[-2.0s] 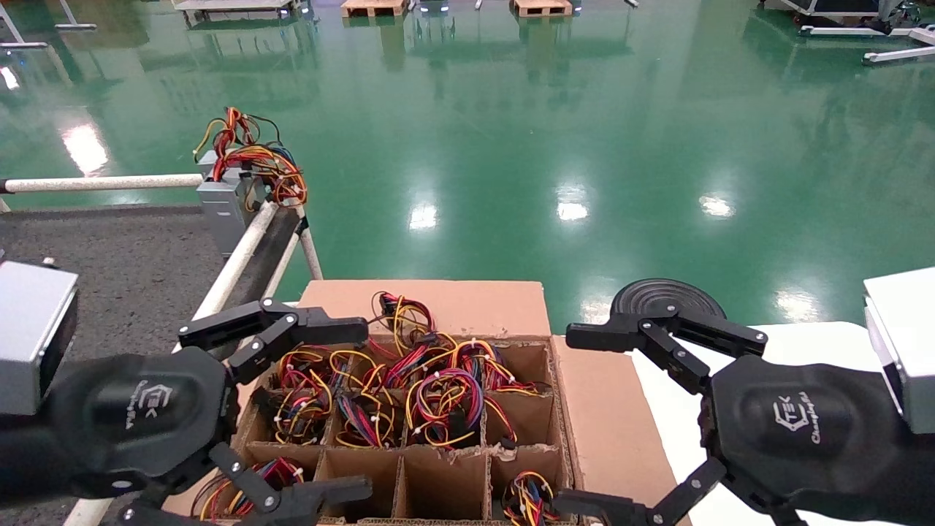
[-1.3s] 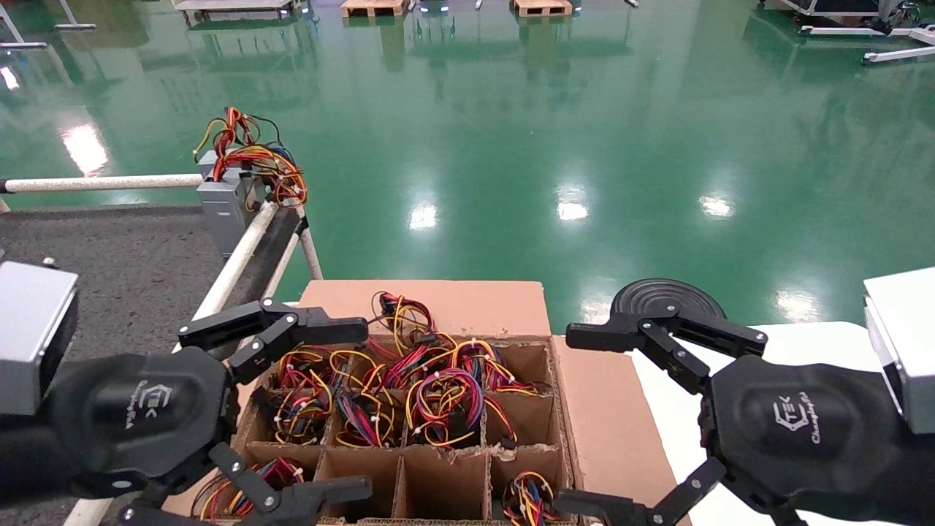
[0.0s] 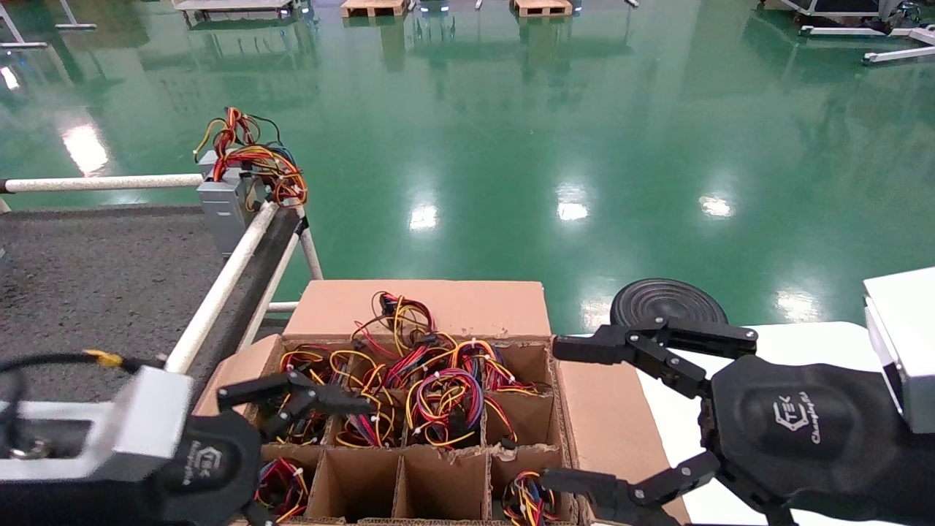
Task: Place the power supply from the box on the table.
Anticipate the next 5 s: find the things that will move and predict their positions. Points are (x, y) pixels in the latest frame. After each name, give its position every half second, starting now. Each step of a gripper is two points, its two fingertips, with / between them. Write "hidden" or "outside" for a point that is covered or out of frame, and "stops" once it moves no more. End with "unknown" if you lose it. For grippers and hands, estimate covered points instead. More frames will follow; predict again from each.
left gripper: (368, 405)/(348, 525) (400, 427)/(380, 525) (445, 432)/(429, 525) (500, 456)/(482, 525) (543, 494)/(522, 525) (560, 512)/(537, 525) (567, 513)/(542, 525) (573, 493)/(546, 525) (579, 489)/(550, 525) (588, 499)/(562, 525) (589, 504)/(578, 517)
right gripper: (555, 348)/(544, 478) (541, 375)/(534, 439) (536, 395)/(535, 414) stops

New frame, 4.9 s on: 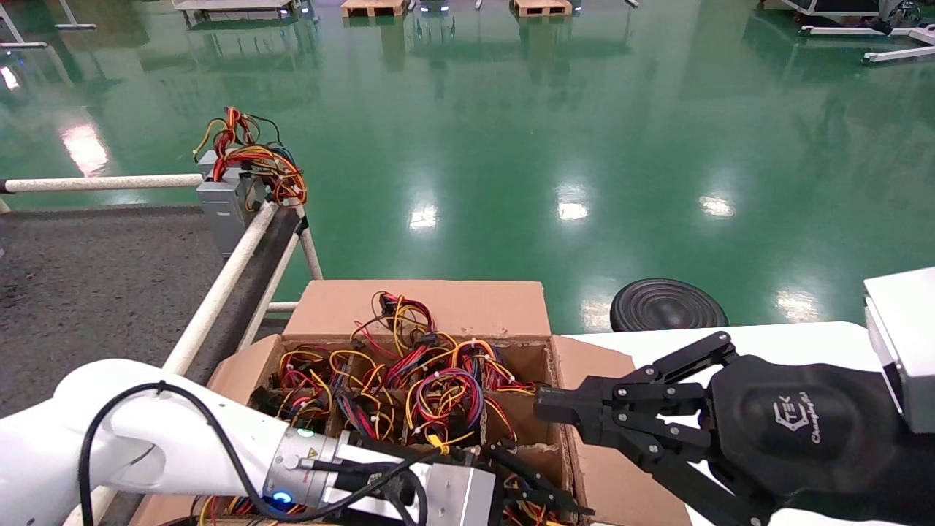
grey power supply with coloured wires: (532, 506) (542, 499) (534, 476) (525, 410) (458, 217) (349, 168) (233, 163) (166, 189) (131, 236) (96, 283) (90, 252)
left gripper: (592, 513)/(580, 525) (576, 469)/(569, 483) (562, 401)/(559, 414) (517, 251)/(515, 267) (452, 46)/(449, 63) (336, 2)/(333, 17) (208, 1)/(206, 13) (133, 21)/(131, 32) (94, 56)/(91, 67) (56, 91)/(51, 101) (46, 102)/(42, 112)

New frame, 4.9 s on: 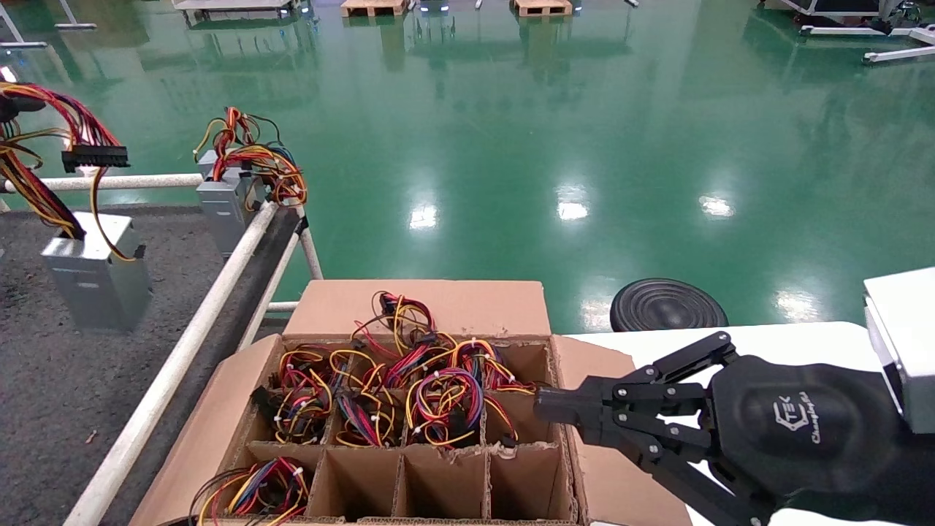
grey power supply with coloured wires: (88, 244) (99, 286) (104, 267) (118, 277) (126, 289) (106, 308) (86, 327) (77, 335) stops
left gripper: (44, 99)/(39, 110) (56, 114)/(51, 124) (75, 131)/(70, 142) (85, 142)/(81, 151) (91, 155)/(87, 164) (81, 178)/(77, 188) (71, 201)/(67, 211) (58, 203)/(56, 231) (44, 190)/(45, 248) (29, 177)/(34, 265) (22, 169)/(28, 269)
right gripper: (536, 397)/(535, 411) (538, 389)/(533, 422) (546, 359)/(536, 459) (559, 346)/(548, 482) (568, 336)/(557, 500) stops

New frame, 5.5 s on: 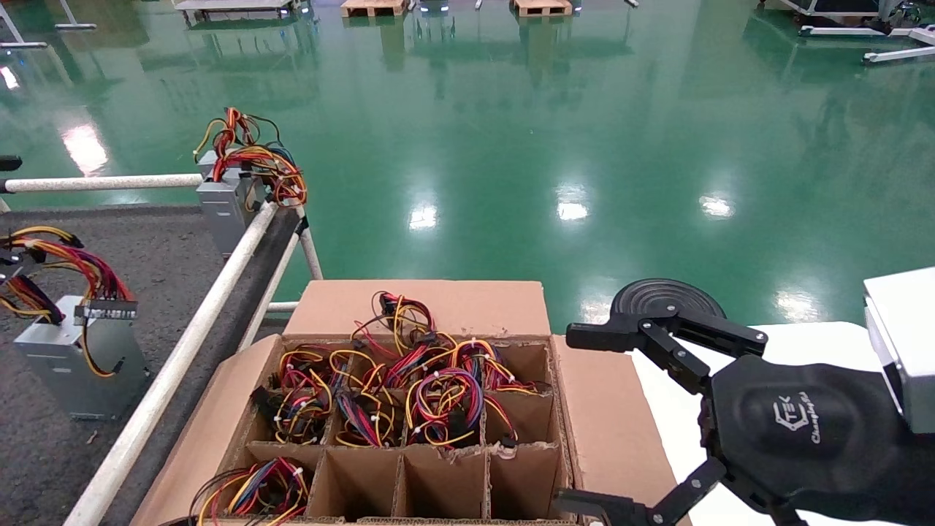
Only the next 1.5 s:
left gripper: (20, 162)/(25, 264) (20, 161)/(25, 263) (20, 161)/(25, 263) (0, 169)/(12, 272)

